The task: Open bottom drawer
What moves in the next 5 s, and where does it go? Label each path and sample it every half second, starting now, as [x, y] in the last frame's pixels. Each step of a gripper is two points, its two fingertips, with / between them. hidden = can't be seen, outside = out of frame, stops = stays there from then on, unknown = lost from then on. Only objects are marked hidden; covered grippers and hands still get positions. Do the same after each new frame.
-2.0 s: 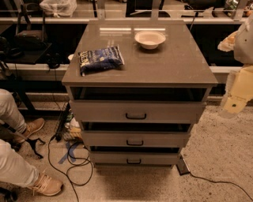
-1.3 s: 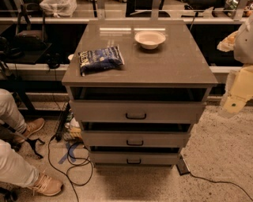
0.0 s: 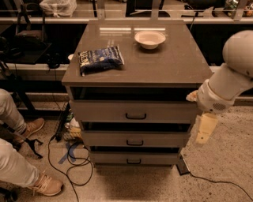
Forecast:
robot gripper with yellow fingers: [187, 98]/[199, 144] [185, 117]/[199, 162] [185, 121]/[197, 166] [183, 123]/[194, 168] [178, 137]/[185, 178] [174, 149]/[178, 186] [173, 155]/[178, 191] [170, 156]/[175, 191] [164, 156]/[170, 190] [160, 154]/[166, 188] [157, 155]/[163, 188]

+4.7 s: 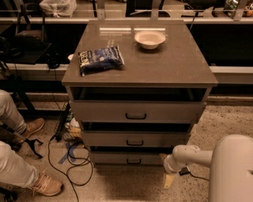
robot gripper with yellow fingers: [160, 155]/[166, 188] [155, 155]/[161, 188] [153, 152]/[159, 184] [152, 149]/[156, 180] [151, 149]/[154, 176] [150, 149]/[151, 171] [149, 152]/[149, 168] [149, 155]/[149, 167] [149, 155]/[149, 167] [149, 155]/[149, 167] [149, 154]/[152, 174]

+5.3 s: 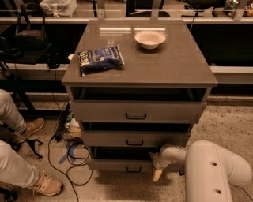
gray drawer with black handle: [134, 160] [134, 161] [134, 162] [134, 164] [134, 166] [134, 166] [134, 166] [134, 166] [134, 166] [134, 169] [134, 172]
robot gripper with yellow fingers: [149, 153]/[154, 181] [150, 153]/[155, 182] [152, 159]/[155, 178] [153, 164]/[154, 177] [155, 168]/[155, 181] [155, 168]/[155, 181] [153, 163]/[157, 189] [153, 164]/[160, 198] [154, 170]/[160, 197] [155, 175]/[158, 191] [157, 181]/[160, 193]

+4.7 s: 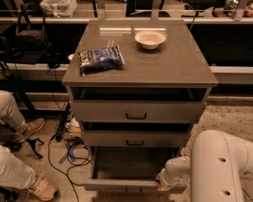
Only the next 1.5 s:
robot gripper with yellow fingers: [156, 178]/[159, 190] [158, 183]/[160, 195] [158, 185]/[161, 197] [159, 185]/[161, 197]

